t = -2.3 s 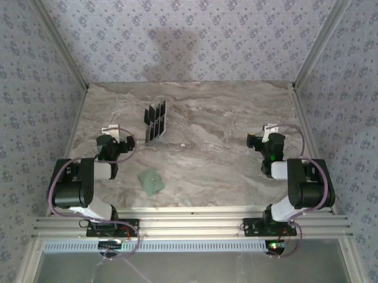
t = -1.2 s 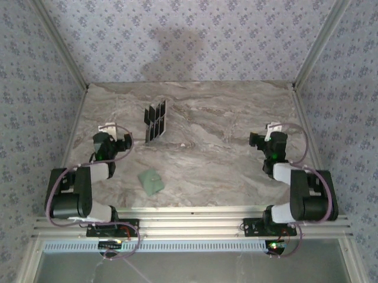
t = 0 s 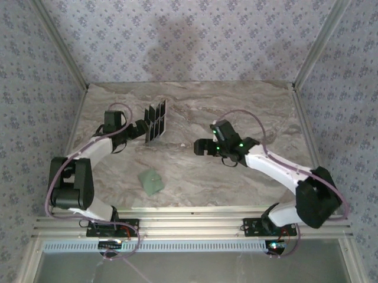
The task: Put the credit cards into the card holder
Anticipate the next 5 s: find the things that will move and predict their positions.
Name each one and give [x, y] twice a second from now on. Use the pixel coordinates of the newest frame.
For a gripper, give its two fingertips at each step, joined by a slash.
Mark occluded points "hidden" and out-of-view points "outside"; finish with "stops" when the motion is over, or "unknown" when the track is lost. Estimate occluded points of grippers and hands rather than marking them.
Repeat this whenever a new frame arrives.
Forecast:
clear rack of black cards: [156, 121] [156, 121] [157, 121] [160, 121] [167, 122] [174, 123] [175, 123] [175, 123] [175, 123] [177, 124] [183, 125]
robot's left gripper: [128, 135]/[144, 127] [139, 129]/[152, 122] [143, 128]/[156, 121] [148, 127]/[161, 120] [156, 126]/[169, 120] [163, 125]/[177, 119] [159, 124]/[173, 118] [147, 108]/[159, 98] [154, 111]/[163, 99] [162, 112]/[171, 101] [169, 114]/[178, 103]
robot's right gripper: [197, 147]/[216, 148] [188, 143]/[206, 143] [196, 140]/[214, 142] [198, 140]/[216, 142] [201, 141]/[219, 144] [204, 140]/[222, 143] [203, 139]/[221, 142] [194, 127]/[211, 131] [185, 122]/[202, 126] [184, 123]/[200, 127] [188, 129]/[204, 133]

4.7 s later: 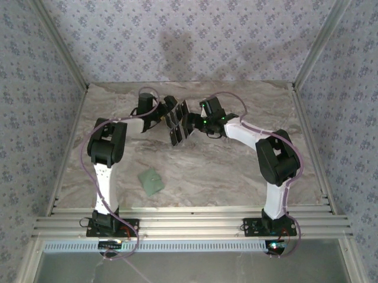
clear rack of black cards: [179, 124] [187, 127] [199, 129] [211, 130] [216, 131] [221, 131] stops
green card holder wallet: [151, 182] [151, 182] [151, 182] [151, 182] [151, 182] [151, 182] [151, 182] [151, 182] [151, 182] [154, 180] [158, 177]
robot's left gripper: [166, 112]/[176, 102] [174, 115]/[184, 105] [184, 118]/[194, 109] [197, 117]/[208, 108] [206, 117]/[217, 109] [197, 114]/[208, 104] [157, 112]/[170, 101] [114, 147]/[129, 132] [101, 164]/[112, 146] [102, 167]/[113, 148] [105, 166]/[116, 147]
robot's right gripper: [184, 123]/[200, 127] [192, 130]/[208, 134] [207, 130]/[223, 136] [219, 132]/[235, 139] [226, 134]/[243, 141] [227, 129]/[243, 137] [206, 135]/[223, 137] [162, 168]/[173, 163] [151, 182]/[160, 175] [152, 181]/[159, 175] [160, 174]/[160, 174]

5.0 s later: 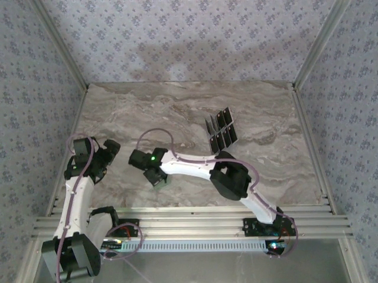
green card holder wallet: [158, 177] [173, 157] [174, 153] [176, 155] [176, 155] [176, 156] [176, 157] [177, 158] [184, 162] [177, 166] [184, 169]
robot's left gripper: [105, 165]/[116, 147] [131, 160]/[142, 146] [152, 158]/[163, 146] [167, 149]/[174, 143] [173, 146]/[173, 146] [174, 147]/[174, 147] [174, 147]/[174, 147] [175, 147]/[175, 147] [167, 154]/[178, 147] [163, 159]/[175, 153] [159, 165]/[171, 160]
robot's right gripper: [160, 174]/[160, 173] [175, 153]/[175, 153] [176, 150]/[176, 150] [178, 151]/[178, 151] [198, 153]/[199, 153] [179, 155]/[189, 154] [179, 153]/[183, 152] [192, 155]/[192, 155] [191, 153]/[192, 153] [185, 153]/[185, 153] [199, 163]/[200, 163]

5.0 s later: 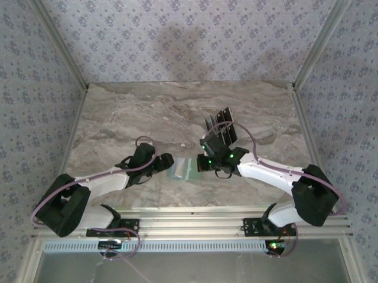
robot's left gripper: [159, 165]/[171, 160] [158, 167]/[170, 161] [157, 165]/[170, 160] [158, 161]/[172, 157] [163, 161]/[174, 158] [169, 159]/[177, 155] [174, 155]/[179, 153] [174, 155]/[177, 154] [175, 156]/[175, 156] [184, 155]/[184, 155] [178, 157]/[178, 157]
robot's right gripper: [199, 163]/[199, 163] [205, 172]/[212, 172] [188, 167]/[195, 166] [198, 174]/[202, 174] [198, 171]/[201, 172] [198, 172]/[201, 172] [199, 172]/[202, 172] [199, 172]/[202, 172] [199, 172]/[202, 172] [195, 165]/[197, 165] [200, 165]/[205, 165]

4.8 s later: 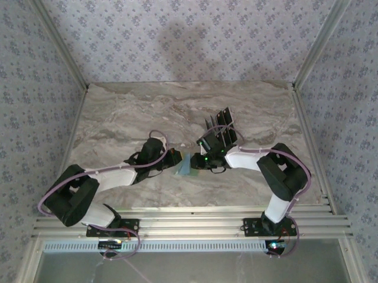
green card holder wallet: [187, 165] [187, 168] [187, 171] stops
robot's left gripper: [182, 156]/[182, 156] [174, 161]/[174, 161] [161, 166]/[173, 162] [152, 170]/[166, 167] [152, 171]/[165, 168] [152, 171]/[165, 168] [151, 171]/[165, 168] [144, 173]/[157, 170] [153, 169]/[167, 167] [158, 170]/[172, 171] [160, 169]/[174, 170]
robot's right gripper: [194, 164]/[198, 165] [208, 165]/[215, 165] [194, 165]/[203, 164] [193, 169]/[202, 168] [190, 169]/[199, 168] [187, 169]/[196, 168] [174, 167]/[183, 166] [172, 166]/[180, 165] [189, 164]/[198, 163] [192, 167]/[201, 166] [188, 166]/[198, 166]

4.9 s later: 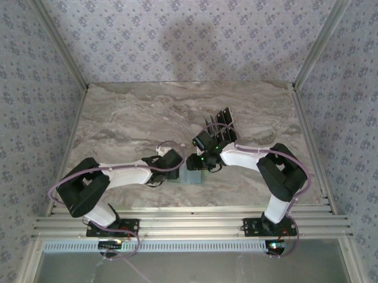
robot's left gripper: [160, 169]/[174, 169] [158, 171]/[172, 171] [153, 170]/[168, 170] [150, 170]/[165, 169] [139, 174]/[154, 173] [131, 171]/[147, 168] [142, 168]/[162, 165] [144, 165]/[165, 162] stops
robot's right gripper: [190, 167]/[199, 166] [182, 167]/[191, 167] [177, 168]/[186, 168] [172, 168]/[181, 167] [162, 172]/[172, 171] [154, 165]/[164, 164] [189, 138]/[199, 137] [200, 132]/[207, 130] [201, 124]/[207, 122] [204, 125]/[208, 123] [206, 125]/[208, 124]

